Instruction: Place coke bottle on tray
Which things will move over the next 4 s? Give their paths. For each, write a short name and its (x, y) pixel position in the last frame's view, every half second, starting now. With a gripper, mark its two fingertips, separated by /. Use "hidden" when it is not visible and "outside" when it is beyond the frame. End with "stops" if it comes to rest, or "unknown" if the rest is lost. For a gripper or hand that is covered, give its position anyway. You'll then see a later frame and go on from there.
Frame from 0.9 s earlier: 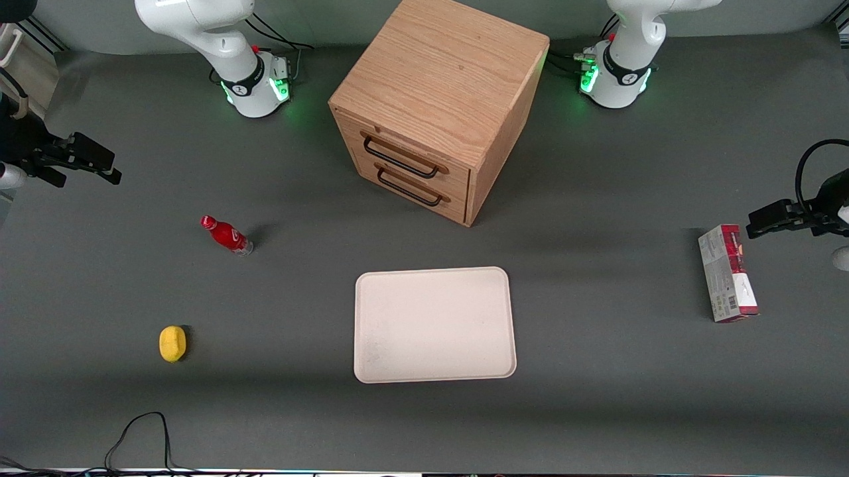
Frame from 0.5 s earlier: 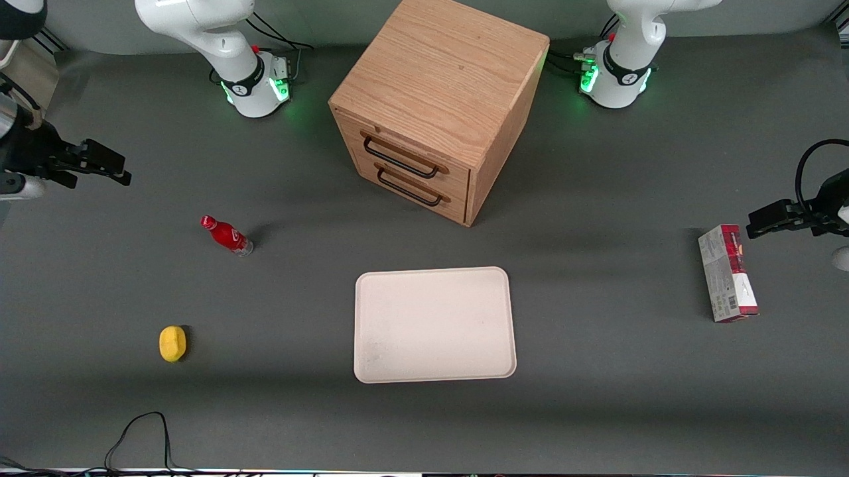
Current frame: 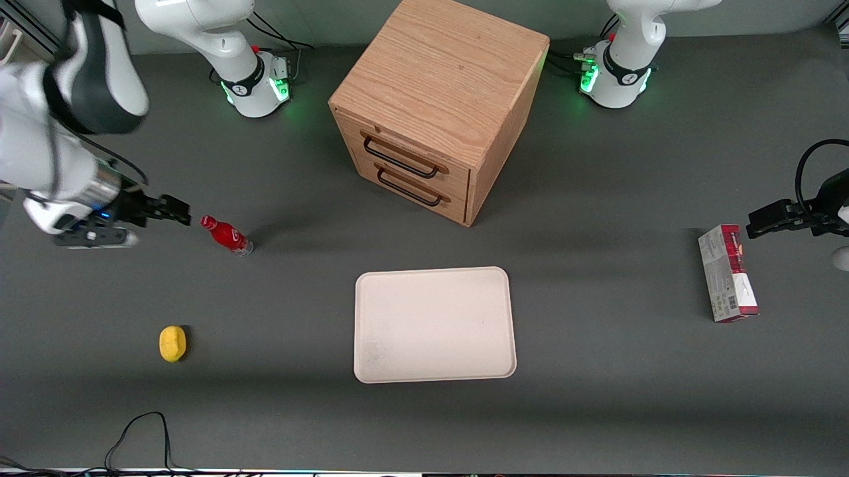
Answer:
red coke bottle: (228, 236) (228, 236) (228, 236) (229, 245) (191, 237) (239, 270) (302, 310) (365, 350) (369, 354)
left gripper: (188, 219)/(186, 209) (219, 227)/(223, 214) (219, 229)/(222, 217) (218, 236)/(220, 223) (171, 229)/(172, 214) (225, 266)/(227, 248) (298, 311)/(299, 290) (370, 355)/(371, 331) (376, 359)/(378, 332)

